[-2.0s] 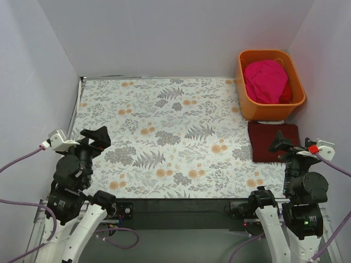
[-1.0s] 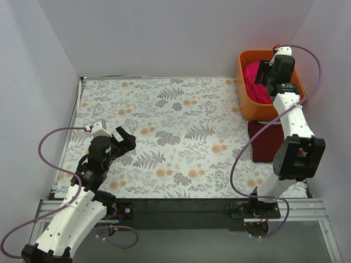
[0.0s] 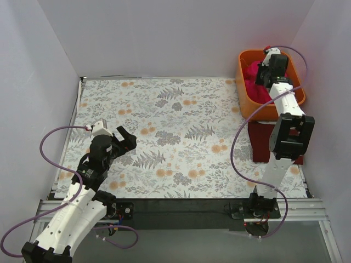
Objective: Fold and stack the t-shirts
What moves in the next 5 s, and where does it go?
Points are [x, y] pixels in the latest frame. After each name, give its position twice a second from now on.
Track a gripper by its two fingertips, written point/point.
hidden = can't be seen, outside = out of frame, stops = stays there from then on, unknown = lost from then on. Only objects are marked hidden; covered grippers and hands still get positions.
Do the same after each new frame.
magenta t-shirt: [264, 82] [262, 71] [205, 83] [175, 139] [175, 139] [175, 139] [174, 149] [174, 162] [176, 163] stops
robot's left gripper: [118, 144]/[135, 136] [118, 143]/[135, 135] [117, 143]/[134, 135] [116, 143]/[133, 135] [128, 156]/[144, 148] [127, 147]/[138, 141] [123, 148]/[134, 141] [112, 145]/[125, 139] [117, 139]/[131, 132] [118, 149]/[131, 143] [117, 152]/[130, 146]
robot's right gripper: [257, 79]/[257, 79] [268, 47]/[268, 47] [204, 58]/[204, 58] [173, 108]/[184, 102] [195, 142]/[204, 137] [193, 148]/[200, 144] [194, 169]/[201, 164] [189, 180]/[196, 175] [212, 137]/[218, 135] [210, 134]/[216, 132] [211, 133]/[211, 133]

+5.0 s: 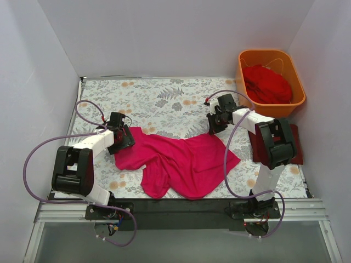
magenta t-shirt: [176, 163] [183, 155] [182, 152] [182, 152] [184, 154] stops
robot's left gripper: [117, 152]/[130, 146] [117, 152]/[130, 146] [117, 152]/[130, 146] [116, 152]/[130, 146] [111, 139]/[126, 130] [110, 138]/[125, 128] [111, 138]/[125, 129] [111, 138]/[126, 129] [113, 138]/[125, 130] [114, 136]/[124, 129] [113, 135]/[120, 130]
robot's right gripper: [210, 133]/[210, 133] [230, 106]/[237, 105] [213, 131]/[221, 129] [218, 150]/[226, 149] [217, 129]/[225, 128] [210, 119]/[216, 115] [209, 115]/[214, 111] [209, 113]/[211, 111] [210, 112]/[210, 112] stops

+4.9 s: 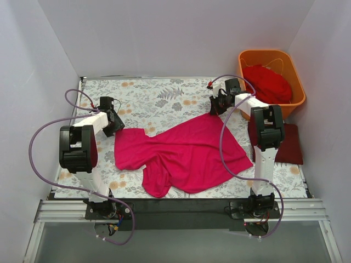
magenta t-shirt: [184, 155] [184, 155] [184, 155] [179, 130] [169, 74] [140, 104] [161, 130] [175, 152] [176, 148] [176, 144] [175, 144]
robot's left gripper: [113, 135]/[121, 129] [113, 136]/[121, 131] [117, 135]/[121, 132] [118, 119]/[119, 119] [77, 49]/[79, 48] [7, 55]/[9, 54] [85, 48]/[87, 47] [123, 105]/[124, 105] [124, 89]/[126, 89] [121, 86]/[136, 82] [118, 105]/[127, 101]
robot's right gripper: [210, 114]/[210, 114] [211, 115]/[211, 115] [212, 116]/[212, 116] [213, 105]/[213, 105] [238, 49]/[238, 49] [261, 80]/[261, 80] [245, 84]/[245, 84] [227, 110]/[227, 110] [230, 101]/[230, 101] [227, 100]/[237, 97] [213, 120]/[218, 119]

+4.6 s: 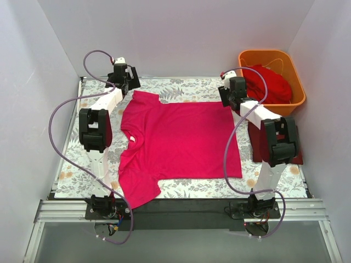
magenta t-shirt: [176, 144] [175, 144] [174, 144] [173, 144] [173, 144] [172, 144] [172, 144] [172, 144] [172, 144] [171, 144] [168, 144]
robot's left gripper: [121, 87]/[136, 83] [119, 107]/[127, 103] [125, 124]/[128, 122] [115, 118]/[121, 116] [111, 120]/[122, 115] [116, 139]/[118, 138] [113, 146]/[115, 145] [105, 150]/[114, 145] [108, 146]/[117, 138] [116, 160]/[119, 158] [102, 157]/[112, 148]
robot's right gripper: [226, 100]/[235, 97] [213, 123]/[218, 122] [217, 142]/[220, 142] [227, 143]/[230, 144] [226, 143]/[230, 143] [221, 145]/[224, 145] [224, 150]/[228, 150] [225, 150]/[229, 150] stops

